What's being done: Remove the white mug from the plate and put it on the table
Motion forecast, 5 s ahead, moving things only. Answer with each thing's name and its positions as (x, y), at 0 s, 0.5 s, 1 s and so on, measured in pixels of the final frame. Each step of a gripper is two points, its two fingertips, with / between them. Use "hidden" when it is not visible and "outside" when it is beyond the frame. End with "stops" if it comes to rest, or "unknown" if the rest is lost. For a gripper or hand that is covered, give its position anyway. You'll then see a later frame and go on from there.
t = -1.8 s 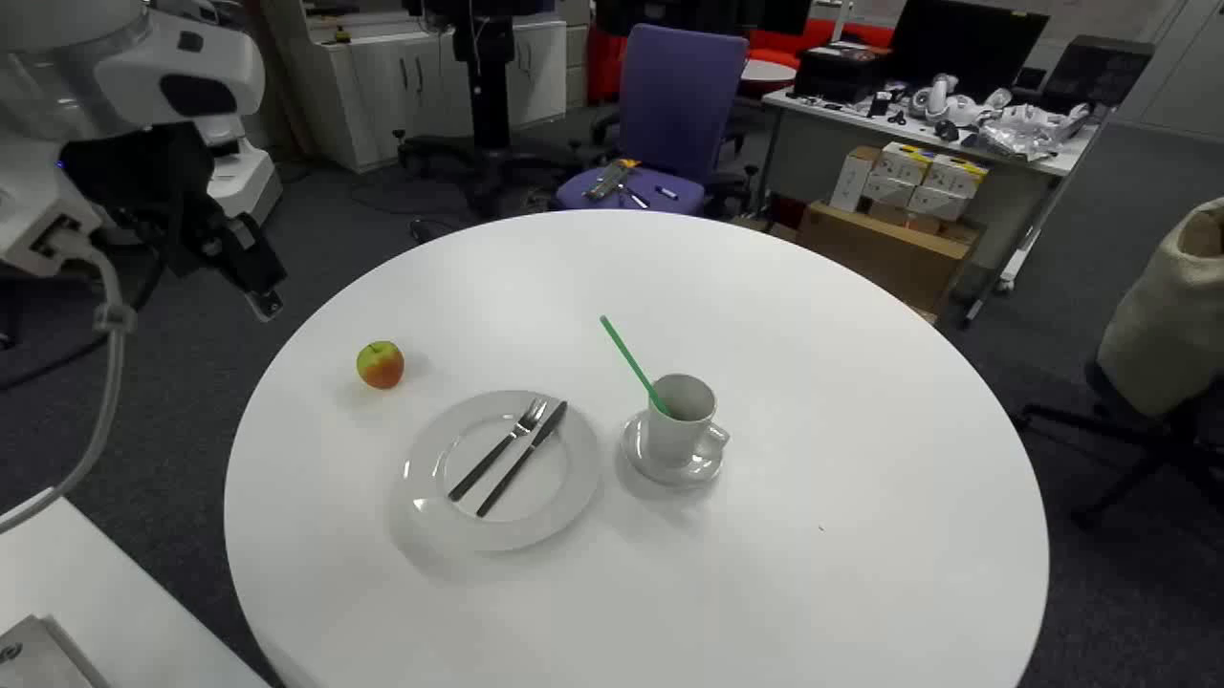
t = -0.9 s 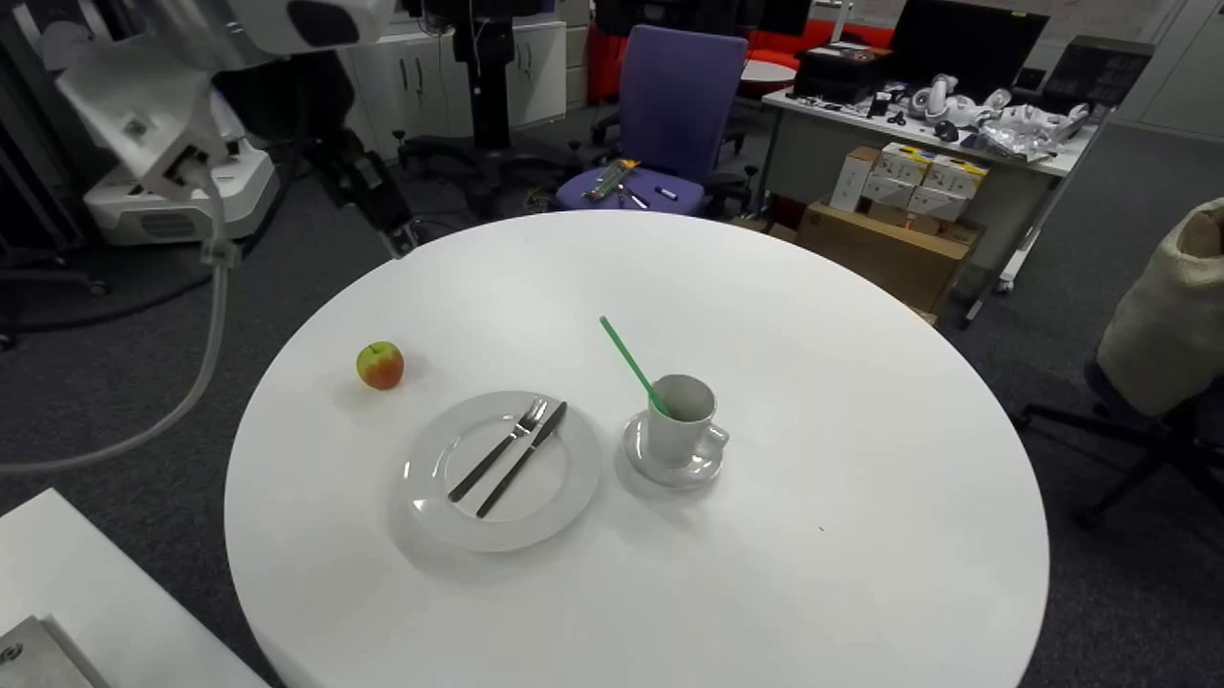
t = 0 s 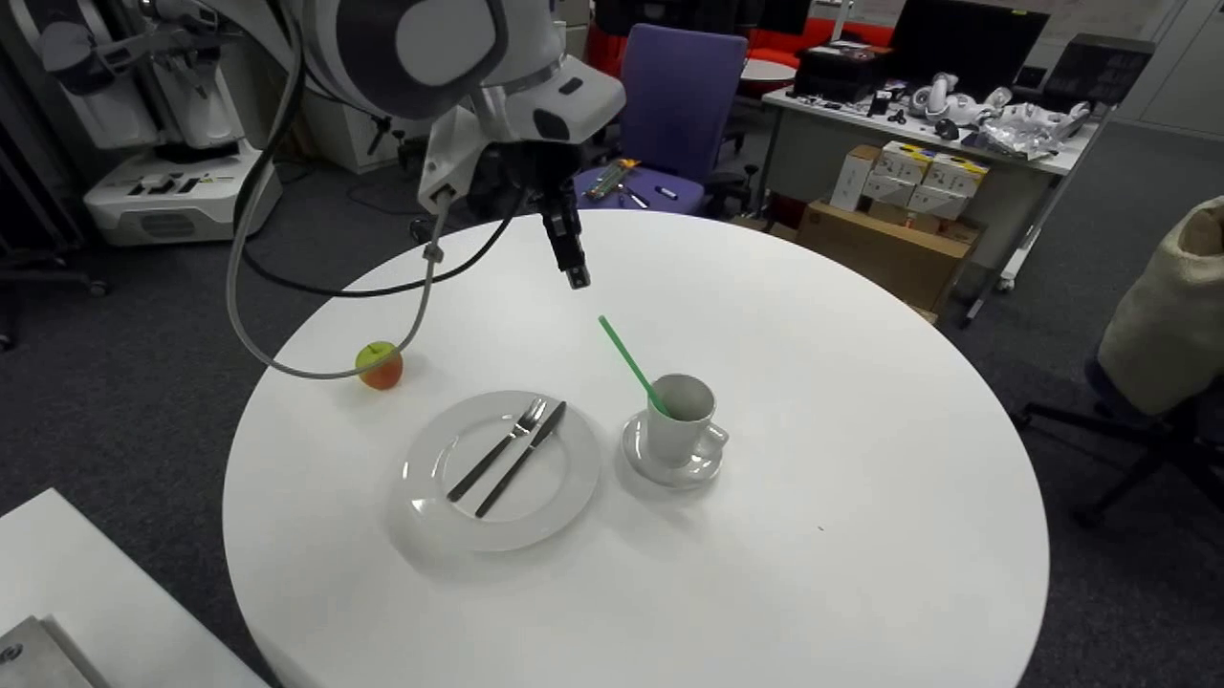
gripper: (584, 284)/(575, 237) (583, 285)/(573, 239) (590, 310)/(598, 259) (620, 359)/(654, 308) (647, 376)/(673, 328) (656, 388)/(677, 341) (654, 408)/(675, 359) (642, 431)/(663, 383) (645, 451)/(666, 403) (662, 457)/(682, 409) (674, 448)/(682, 413)

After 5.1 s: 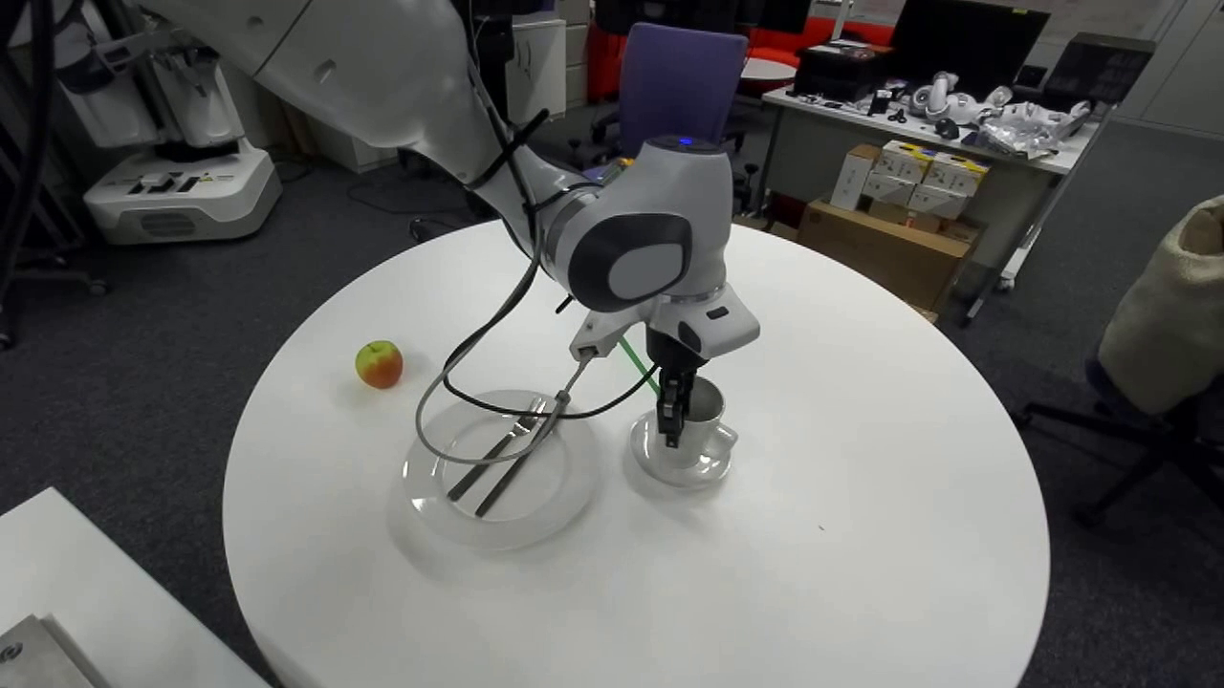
white mug: (690, 422) (689, 421) (687, 401) (658, 371) (611, 392) (615, 439) (645, 496) (664, 508) (696, 499) (696, 508) (688, 510)
green straw: (646, 375) (654, 367) (654, 344) (626, 314) (575, 333) (575, 380) (610, 439) (635, 450) (658, 441) (656, 454) (649, 461)
gripper: (675, 447)/(682, 416) (683, 438)/(683, 431) (685, 412)/(685, 408) (662, 380)/(661, 375) (614, 407)/(613, 401) (617, 458)/(616, 451) (645, 522)/(646, 514) (666, 532)/(666, 524) (698, 520)/(698, 512) (698, 529)/(698, 522) (688, 530)/(687, 521)

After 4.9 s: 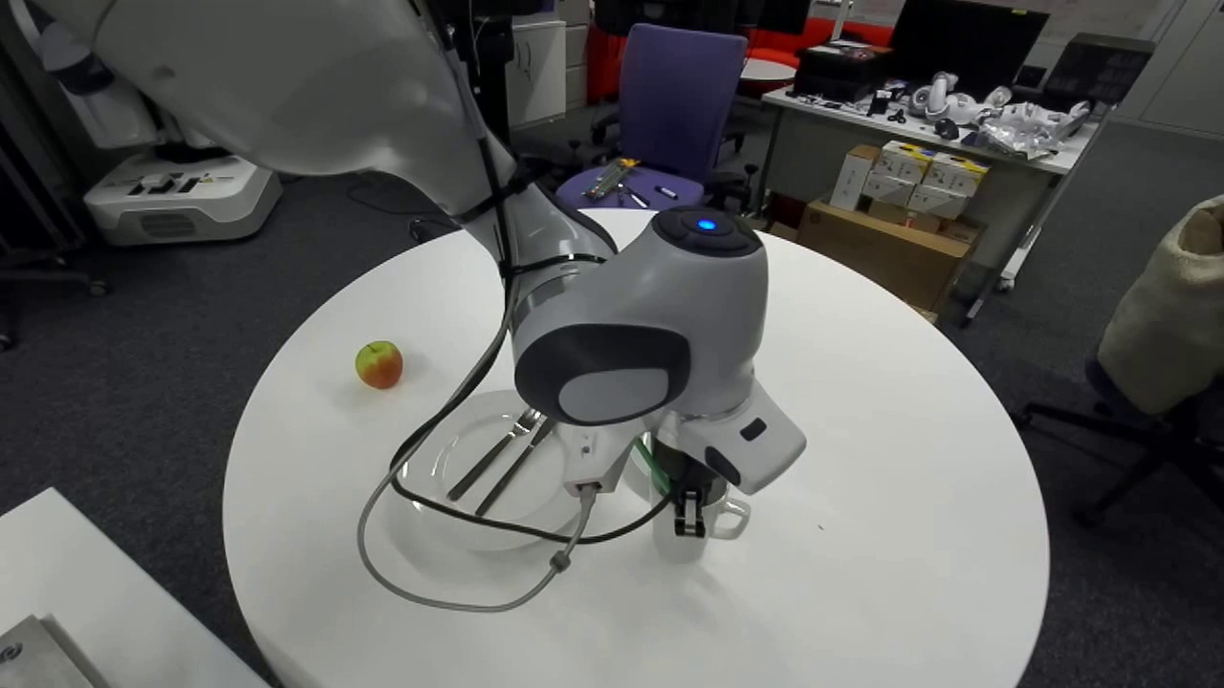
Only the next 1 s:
gripper: (688, 530)/(688, 523) (690, 536)/(690, 492) (714, 503)/(707, 430)

